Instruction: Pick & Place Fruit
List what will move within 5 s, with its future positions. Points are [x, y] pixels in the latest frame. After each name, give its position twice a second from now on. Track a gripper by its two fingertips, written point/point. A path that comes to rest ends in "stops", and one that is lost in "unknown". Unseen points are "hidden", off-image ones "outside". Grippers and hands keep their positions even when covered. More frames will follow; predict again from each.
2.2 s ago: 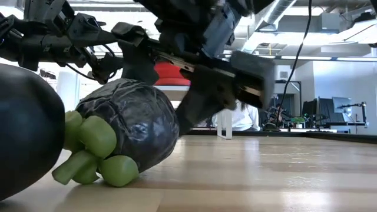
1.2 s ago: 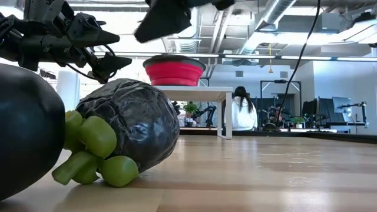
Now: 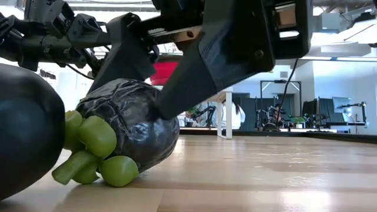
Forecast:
wrinkled dark eggplant with green stem: [121, 130] [120, 130] [133, 130] [167, 86] [170, 62] [168, 55] [168, 55] [165, 54] [158, 52] stops
smooth dark eggplant: [18, 131] [12, 130] [10, 131] [20, 135] stops
robot's left gripper: [131, 61]/[120, 41] [131, 61]/[120, 41] [131, 62]/[120, 41] [130, 54]/[116, 34] [136, 9]/[115, 1] [168, 35]/[151, 32] [169, 39]/[158, 37] [170, 40]/[157, 38] [168, 46]/[156, 47] [168, 47]/[159, 48] [167, 49]/[160, 50]
robot's right gripper: [164, 113]/[95, 102] [170, 139]/[109, 130] [148, 125]/[128, 128] [171, 88]/[170, 100] [174, 45]/[172, 65] [172, 41]/[166, 62] [171, 45]/[166, 66] [168, 39]/[163, 61] [163, 41]/[158, 62] [163, 41]/[158, 63] [165, 41]/[159, 67]

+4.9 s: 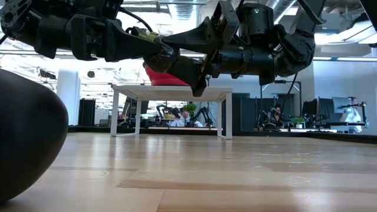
wrinkled dark eggplant with green stem: [158, 52] [146, 53] [157, 34] [165, 42] [168, 56] [168, 62] stops
robot's left gripper: [167, 48]/[160, 49] [156, 66]/[148, 65] [154, 25]/[155, 23] [169, 54]/[174, 56] [166, 53]/[172, 55] [157, 37]/[165, 38] [134, 37]/[119, 26] [46, 32]/outside [22, 76]/outside [12, 117]/outside [50, 65]/[11, 42]
robot's right gripper: [163, 41]/[159, 65] [178, 85]/[181, 105] [149, 106]/[161, 119] [107, 128]/[128, 137] [106, 129]/[126, 137] [106, 129]/[127, 137] [109, 130]/[130, 137] [120, 133]/[142, 133] [120, 132]/[143, 133] [115, 132]/[140, 134] [115, 132]/[140, 135]

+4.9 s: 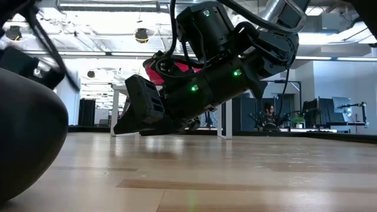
smooth dark eggplant: [20, 134] [20, 134] [20, 134] [20, 134] [20, 134] [20, 134] [20, 134] [21, 133] [35, 124] [76, 97] [94, 81]
robot's left gripper: [10, 103]/outside [146, 18]/[143, 6] [172, 37]/[176, 31] [177, 52]/[182, 48] [174, 48]/[182, 42] [161, 3]/outside [129, 32]/[112, 10] [109, 63]/[89, 39] [111, 61]/[91, 37] [113, 57]/[93, 37] [95, 18]/[54, 14]
robot's right gripper: [115, 132]/[140, 135] [121, 131]/[145, 133] [124, 130]/[147, 132] [124, 129]/[147, 132] [124, 129]/[147, 132] [107, 120]/[129, 129] [72, 31]/[51, 74] outside/[2, 78] outside/[5, 115] [62, 95]/[73, 99] [96, 75]/[107, 95]

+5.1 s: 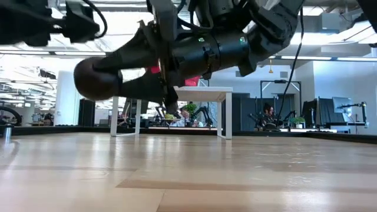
smooth dark eggplant: [97, 78] [92, 57] [92, 54] [107, 45] [140, 17] [156, 42] [159, 52] [160, 57] stops
robot's left gripper: [99, 27]/[58, 26] [121, 51]/[81, 58] [119, 51]/[93, 57] [126, 45]/[107, 46] [148, 6]/[153, 1] [157, 48]/[164, 46] [156, 50]/[166, 49] [145, 21]/[151, 16] [135, 22]/[134, 15] stops
robot's right gripper: [96, 68]/[107, 91] [93, 40]/[99, 70] [93, 34]/[99, 67] [113, 104]/[126, 128] [103, 129]/[128, 140] [99, 131]/[124, 142] [100, 132]/[125, 143] [99, 133]/[124, 143] [148, 79]/[152, 84] [248, 55]/[248, 56] [279, 51]/[279, 51]

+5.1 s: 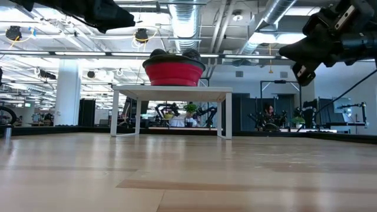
black knife: hidden hidden hidden hidden [20, 132] [52, 111] [101, 70] [119, 72] [136, 74] [143, 84] [145, 84]
robot's left gripper: [134, 23]/[133, 18] [57, 62]/[49, 52] outside outside outside [23, 115]/[26, 110] [77, 77]/[81, 70] [108, 67]/[112, 60] [134, 76]/[137, 70] [135, 84]/[140, 76] [137, 56]/[139, 46]
robot's right gripper: [280, 51]/[280, 52] [272, 70]/[272, 71] [260, 70]/[260, 70] [256, 75]/[256, 75] [259, 71]/[258, 71] [260, 68]/[260, 68] [259, 63]/[259, 63] [259, 61]/[259, 62] [259, 54]/[259, 54] [259, 49]/[259, 49] [258, 46]/[258, 46]

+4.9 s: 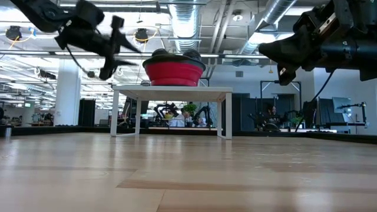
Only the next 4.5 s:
robot's left gripper: [138, 66]/[141, 56] [126, 25]/[125, 16] [126, 24]/[125, 15] [126, 26]/[126, 18] [127, 29]/[127, 22] [127, 29]/[127, 22] [127, 29]/[127, 22] [127, 28]/[127, 21] [122, 14]/[121, 6] [102, 15]/[98, 8]
robot's right gripper: [259, 49]/[259, 50] [267, 39]/[267, 39] [282, 59]/[282, 60] [311, 61]/[311, 61] [306, 49]/[306, 49] [305, 48]/[305, 48] [301, 51]/[301, 51] stops

